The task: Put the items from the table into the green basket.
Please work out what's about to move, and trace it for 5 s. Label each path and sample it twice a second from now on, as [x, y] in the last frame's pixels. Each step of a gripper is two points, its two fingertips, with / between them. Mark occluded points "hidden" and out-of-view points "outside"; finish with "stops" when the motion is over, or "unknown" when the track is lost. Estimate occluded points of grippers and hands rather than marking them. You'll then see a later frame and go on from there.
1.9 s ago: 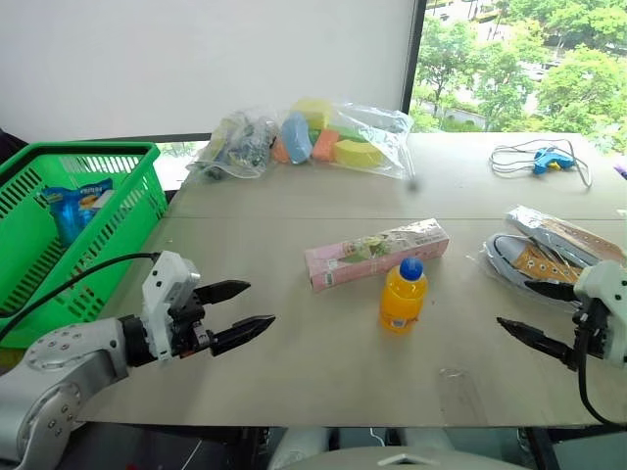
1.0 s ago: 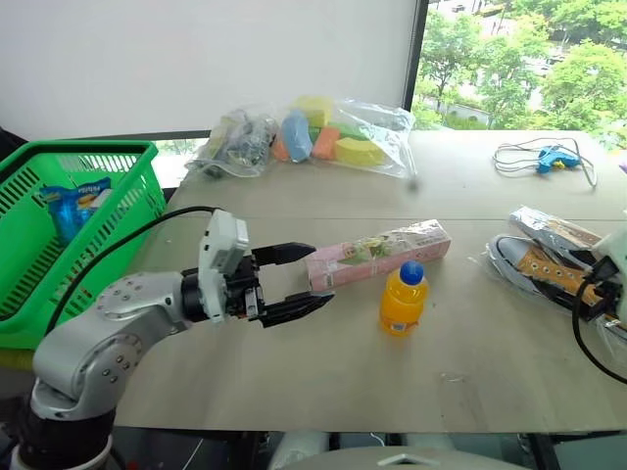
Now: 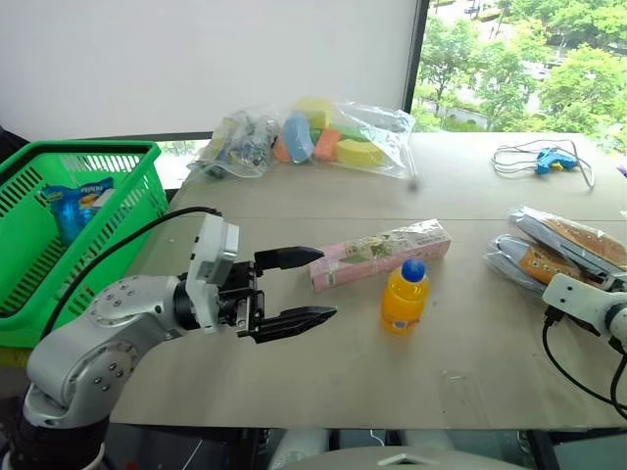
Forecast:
orange shoes in plastic bag: [568, 259] [537, 186] [499, 171] [490, 186] [458, 178] [443, 176] [465, 180] [506, 192] [491, 195] [461, 184] [443, 178]
long pink box: [377, 255] [370, 254] [374, 254] [387, 253] [362, 254] [346, 250] [158, 150] [13, 141] [36, 231] [16, 269] [2, 276]
orange juice bottle: [404, 298] [397, 296] [401, 298] [411, 300] [388, 295] [377, 293] [393, 296] [419, 303] [413, 303] [390, 296] [379, 295]
left gripper: [324, 254]/[338, 309] [326, 248]/[342, 302] [320, 243]/[341, 292] [302, 238]/[326, 279] [341, 236]/[356, 271] [330, 242]/[344, 266] [143, 181]/[179, 187] [33, 161]/[57, 162] [200, 167]/[230, 197] [323, 250]/[336, 290] [368, 273]/[383, 317]
right gripper: [580, 269]/[549, 292] [547, 192]/[524, 214] [516, 169]/[497, 191] [500, 173]/[472, 209] [483, 232]/[463, 290] [482, 246]/[459, 303] [392, 186]/[373, 249] [350, 161]/[332, 222] [387, 161]/[360, 212] [468, 171]/[432, 211] [498, 193]/[457, 230]

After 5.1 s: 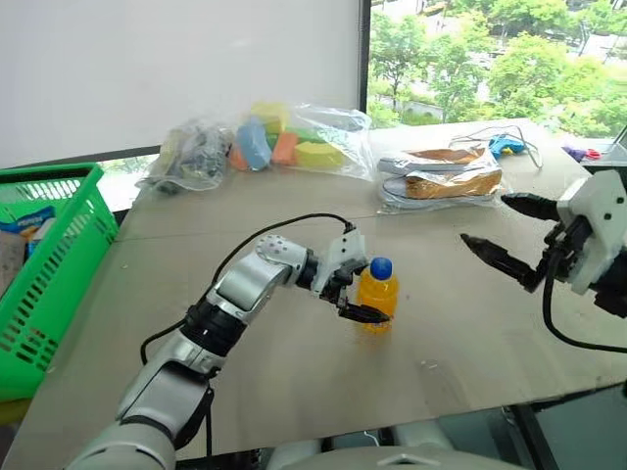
orange shoes in plastic bag: [440, 177] [437, 176] [446, 177] [462, 178] [471, 182] [478, 186] stops
long pink box: [0, 276] [0, 276] [4, 271] [11, 261] [18, 255] [25, 250] [25, 250] [25, 250] [25, 250] hidden [24, 250]
orange juice bottle: [377, 296] [372, 296] [298, 219] [187, 157] [122, 159] [70, 160] [70, 161] [70, 163] [65, 176] hidden [67, 272]
left gripper: [373, 274]/[391, 318] [372, 280]/[388, 319] [298, 208]/[322, 233] [180, 155]/[216, 168] [111, 158]/[151, 166] [57, 160]/[98, 164] [57, 161]/[99, 167] [57, 162]/[100, 169] [37, 162]/[100, 171] [76, 137]/[145, 143] [234, 217]/[271, 237]
right gripper: [501, 198]/[459, 235] [479, 257]/[454, 301] [408, 194]/[384, 240] [325, 136]/[296, 182] [286, 124]/[255, 172] [255, 114]/[222, 164] [261, 115]/[228, 163] [267, 116]/[234, 162] [272, 117]/[239, 162] [272, 118]/[238, 162] [376, 197]/[348, 228]

